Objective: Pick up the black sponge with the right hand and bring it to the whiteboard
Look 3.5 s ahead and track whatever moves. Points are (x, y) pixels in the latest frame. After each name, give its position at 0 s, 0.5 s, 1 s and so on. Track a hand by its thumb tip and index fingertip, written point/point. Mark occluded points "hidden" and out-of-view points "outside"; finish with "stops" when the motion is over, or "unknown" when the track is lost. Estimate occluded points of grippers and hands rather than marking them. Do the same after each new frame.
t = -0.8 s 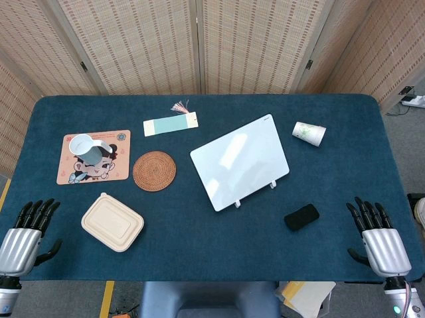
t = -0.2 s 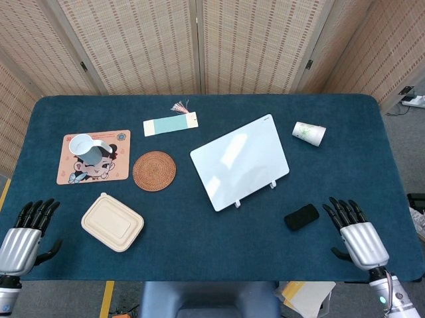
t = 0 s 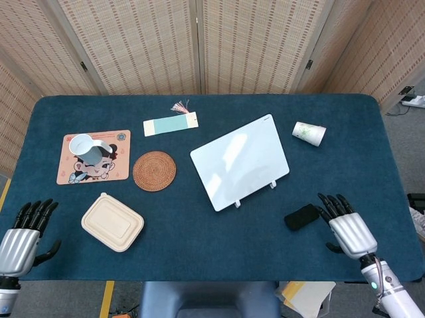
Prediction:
black sponge: (301, 217) (301, 217) (301, 217) (302, 216) (290, 195) (262, 171) (253, 163) (251, 159)
right robot hand: (327, 244)/(315, 207) (319, 232)/(305, 201) (311, 228)/(298, 201) (308, 223)/(297, 198) (295, 203)/(291, 179) (267, 180)/(265, 155) (259, 172)/(255, 143) (256, 168)/(252, 136)

